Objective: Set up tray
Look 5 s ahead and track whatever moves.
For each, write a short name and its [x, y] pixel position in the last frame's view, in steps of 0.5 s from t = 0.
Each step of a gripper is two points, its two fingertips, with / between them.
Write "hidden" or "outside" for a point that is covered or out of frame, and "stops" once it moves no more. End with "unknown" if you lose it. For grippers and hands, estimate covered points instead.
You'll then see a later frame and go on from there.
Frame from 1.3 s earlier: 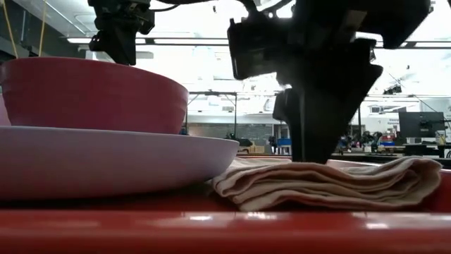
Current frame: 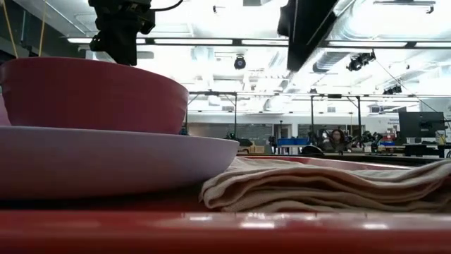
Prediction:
robot's left gripper: [126, 59]/[133, 51] [131, 59]/[135, 52] [116, 18]/[119, 7] [99, 19]/[100, 7] [91, 47]/[91, 36] [85, 47]/[86, 36] [86, 48]/[86, 36] [81, 42]/[79, 28] [77, 37]/[72, 21] stops
robot's right gripper: [301, 44]/[294, 65] [367, 22]/[359, 38] [422, 16]/[419, 26] outside outside outside outside outside outside outside outside

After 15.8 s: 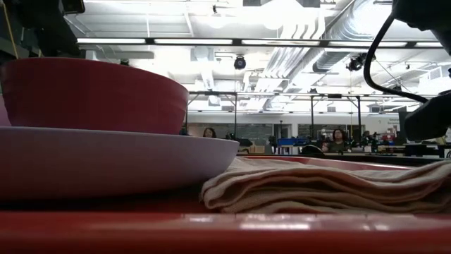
metal fork: hidden hidden hidden hidden [447, 152] [442, 146] [427, 95] [308, 51] [281, 60] [276, 87] [272, 119]
robot's right gripper: outside outside outside outside outside outside outside [297, 39]/[297, 39] [264, 22]/[264, 22] [265, 86]/[265, 86] [272, 129]/[272, 129]

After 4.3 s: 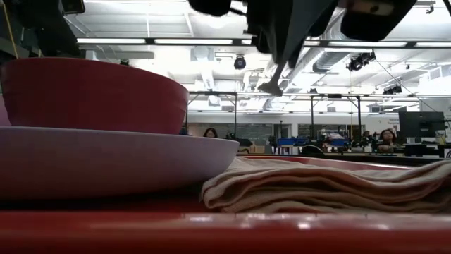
metal fork: [278, 74] [274, 106] [270, 138] [268, 164] [275, 164] [281, 164] stops
pink bowl: [94, 104] [91, 102] [89, 99] [85, 97] [76, 100] [72, 102] stops
robot's left gripper: [76, 41]/[71, 25] [76, 40]/[71, 25] [76, 41]/[71, 25] [77, 41]/[71, 25] [77, 41]/[71, 25] [76, 41]/[71, 25] [76, 40]/[71, 25] [76, 41]/[71, 25] [79, 39]/[74, 24] [114, 17]/[114, 2] [132, 52]/[140, 47]
robot's right gripper: [277, 60]/[277, 60] [269, 112]/[269, 112] [278, 145]/[278, 145] [276, 176]/[276, 176] [288, 176]/[298, 176] [290, 172]/[307, 172] [290, 141]/[306, 141] [263, 57]/[276, 58] [249, 40]/[259, 43] [244, 45]/[251, 47] outside

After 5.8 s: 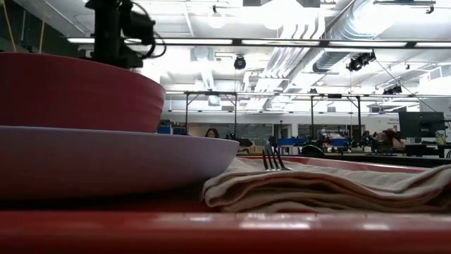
robot's left gripper: [100, 87]/[110, 88] [95, 108]/[106, 109] [91, 129]/[102, 131] [79, 141]/[90, 143] [89, 142]/[100, 144] [85, 144]/[96, 147] [83, 146]/[95, 149] [85, 146]/[97, 149] [90, 149]/[102, 151] [98, 153]/[109, 153] [103, 154]/[106, 154]
robot's right gripper: outside [329, 29]/[335, 31] [339, 60]/[345, 62] [351, 80]/[357, 82] [346, 80]/[352, 82] [343, 79]/[349, 81] [341, 78]/[347, 80] [337, 77]/[342, 79] [334, 75]/[340, 78] stops

